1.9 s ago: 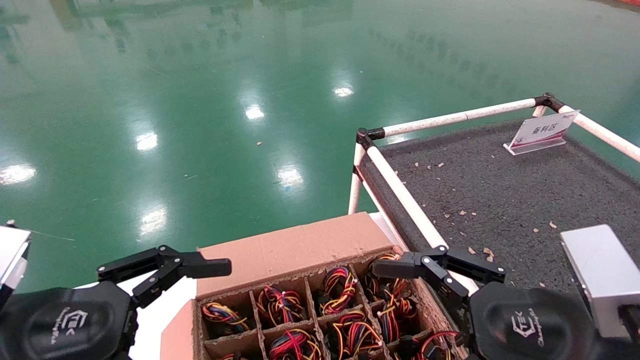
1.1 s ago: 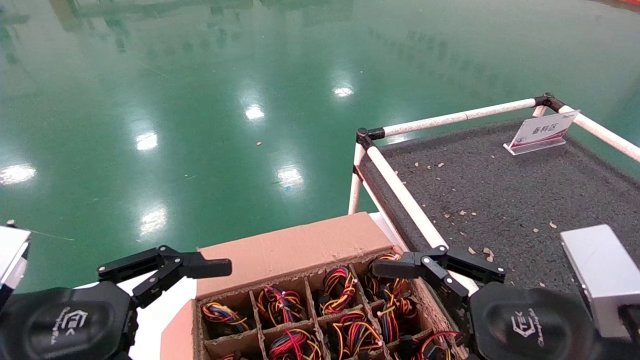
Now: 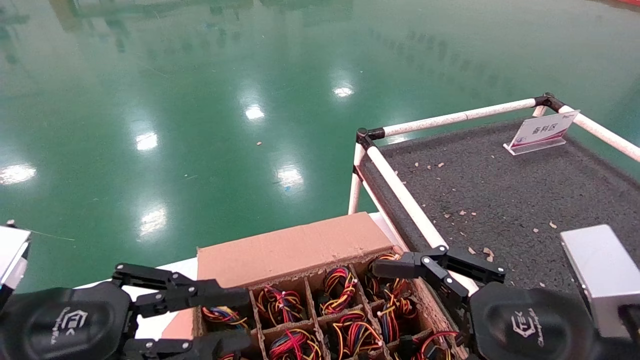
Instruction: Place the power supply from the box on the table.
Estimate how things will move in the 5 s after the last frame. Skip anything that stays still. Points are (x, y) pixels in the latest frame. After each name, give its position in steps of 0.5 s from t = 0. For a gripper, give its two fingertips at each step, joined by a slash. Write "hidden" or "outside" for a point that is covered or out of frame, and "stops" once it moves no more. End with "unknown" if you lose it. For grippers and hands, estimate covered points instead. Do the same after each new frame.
grey power supply with coloured wires: hidden hidden hidden hidden hidden hidden hidden hidden hidden (347, 353) (359, 326)
robot's left gripper: (193, 338)/(196, 301) (197, 324)/(197, 314) (197, 322)/(197, 316) (195, 333)/(197, 306) (185, 357)/(191, 289) outside/(184, 279) stops
robot's right gripper: outside/(375, 294) outside/(375, 294) outside/(373, 297) outside/(382, 337) outside outside outside outside outside outside (350, 285)/(352, 283)

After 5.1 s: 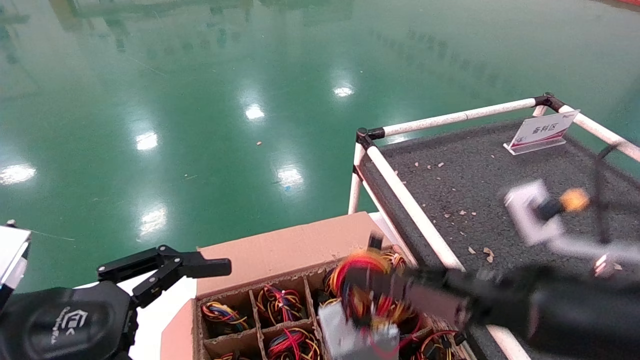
grey power supply with coloured wires: (361, 320) (354, 172) (392, 114) (439, 105) (434, 133) (425, 138) (418, 138) stops
robot's right gripper: (355, 256)/(356, 255) (374, 105)/(375, 105) (413, 52)/(414, 52) (441, 70)/(443, 71) (438, 96)/(439, 97) (430, 93)/(431, 94) (418, 94)/(420, 95) (420, 110)/(422, 111) (419, 110)/(425, 113) (431, 115)/(448, 123) (440, 101)/(465, 114)

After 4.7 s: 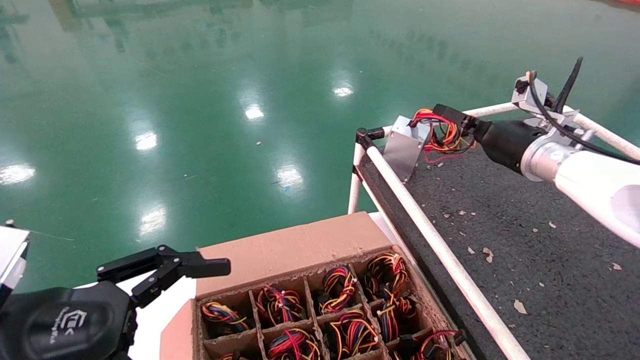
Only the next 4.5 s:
robot's right gripper: (436, 111)/(456, 122) (442, 95)/(468, 109) (440, 123)/(469, 131) (455, 157)/(487, 157) (448, 121)/(480, 124) (455, 97)/(485, 98) (456, 99)/(484, 91) (428, 149)/(451, 123) (383, 305)/(392, 236) outside/(368, 322)

